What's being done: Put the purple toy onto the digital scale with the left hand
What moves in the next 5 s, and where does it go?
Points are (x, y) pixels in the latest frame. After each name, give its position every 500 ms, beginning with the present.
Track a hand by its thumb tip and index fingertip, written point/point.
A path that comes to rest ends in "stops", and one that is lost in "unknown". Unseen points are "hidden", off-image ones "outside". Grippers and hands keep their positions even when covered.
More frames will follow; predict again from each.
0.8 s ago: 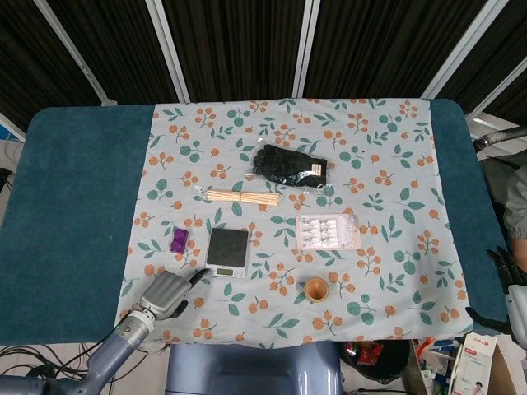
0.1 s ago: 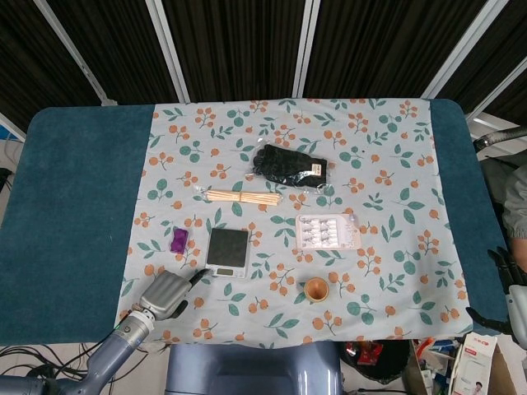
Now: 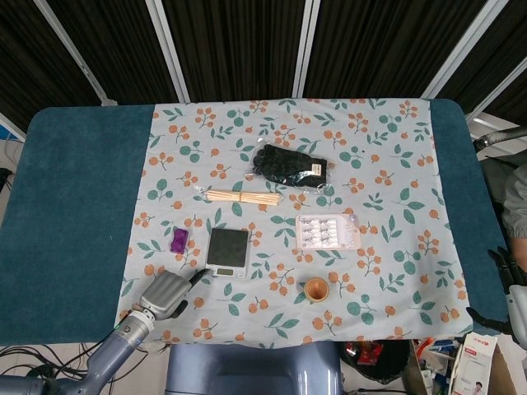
left robot hand: (186, 301)/(211, 270) (185, 300)/(210, 269) (185, 300)/(210, 269) (186, 300)/(211, 269) (191, 305)/(213, 263) (188, 285)/(204, 235) (179, 259)/(196, 210) (175, 254)/(199, 209) (174, 257)/(199, 214) stops

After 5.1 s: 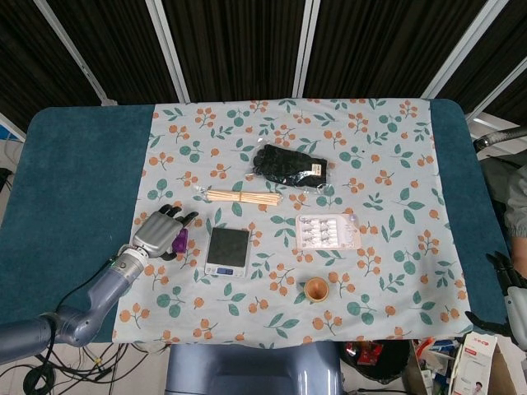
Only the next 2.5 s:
purple toy block: (179, 240) (208, 241) (225, 244) (231, 247) stops
left robot hand: (176, 254)/(198, 213) (203, 256)/(224, 213) (218, 259)/(242, 217) (221, 266)/(250, 221) (206, 258)/(230, 208) (134, 270)/(141, 215)

